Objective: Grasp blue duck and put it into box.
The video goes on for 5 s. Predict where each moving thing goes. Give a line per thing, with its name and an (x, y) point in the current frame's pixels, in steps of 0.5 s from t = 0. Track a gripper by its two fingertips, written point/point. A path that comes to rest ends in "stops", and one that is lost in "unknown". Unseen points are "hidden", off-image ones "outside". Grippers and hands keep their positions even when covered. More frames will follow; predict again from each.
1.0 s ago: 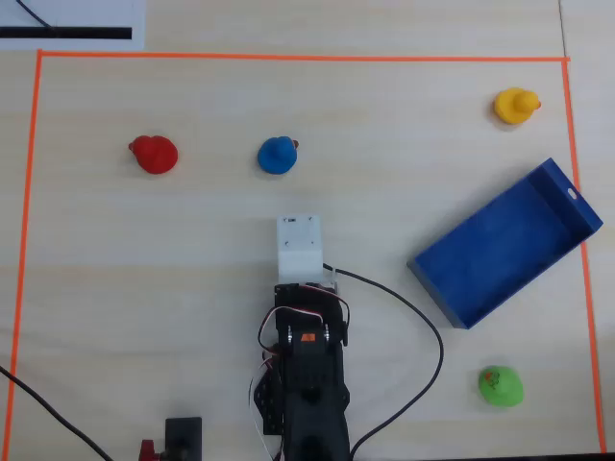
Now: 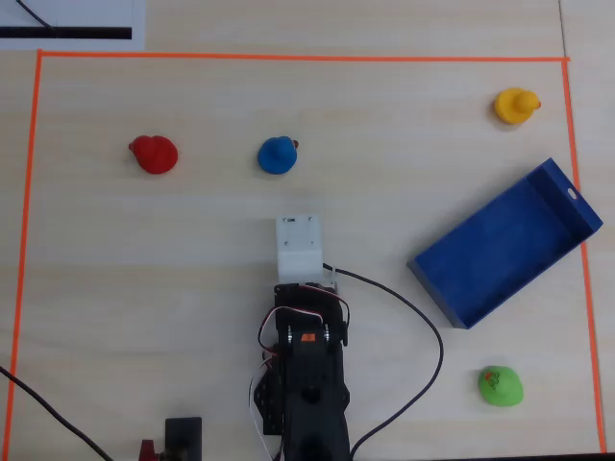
blue rubber duck: (278, 156) (278, 156) (278, 156) (278, 156) (278, 156) (278, 156) (281, 156) (285, 157) (326, 154) (484, 140) hidden
gripper: (304, 289)/(303, 289) (304, 289)/(304, 289) (304, 289)/(304, 289) (307, 191)/(286, 191) (309, 138)/(267, 133) (320, 142)/(278, 135) (304, 152)/(262, 145) (304, 148)/(286, 146) (315, 129)/(306, 128) (524, 146)/(518, 139) (546, 267)/(543, 260)

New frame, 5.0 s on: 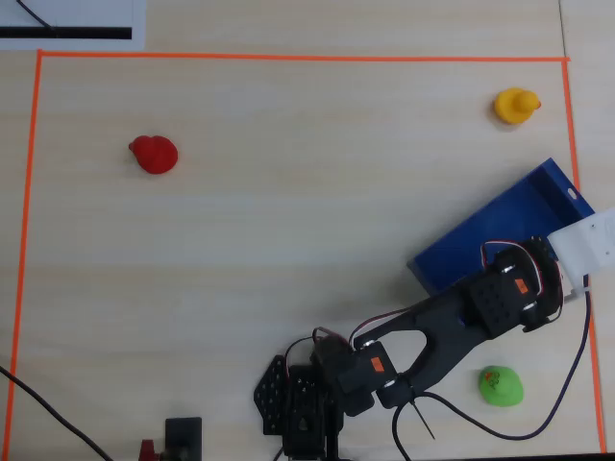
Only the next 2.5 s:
gripper: (546, 267)/(543, 260) (541, 263)/(538, 257) (525, 266)/(507, 240) (380, 167)/(380, 167) (298, 270)/(298, 270) (300, 289)/(298, 289)

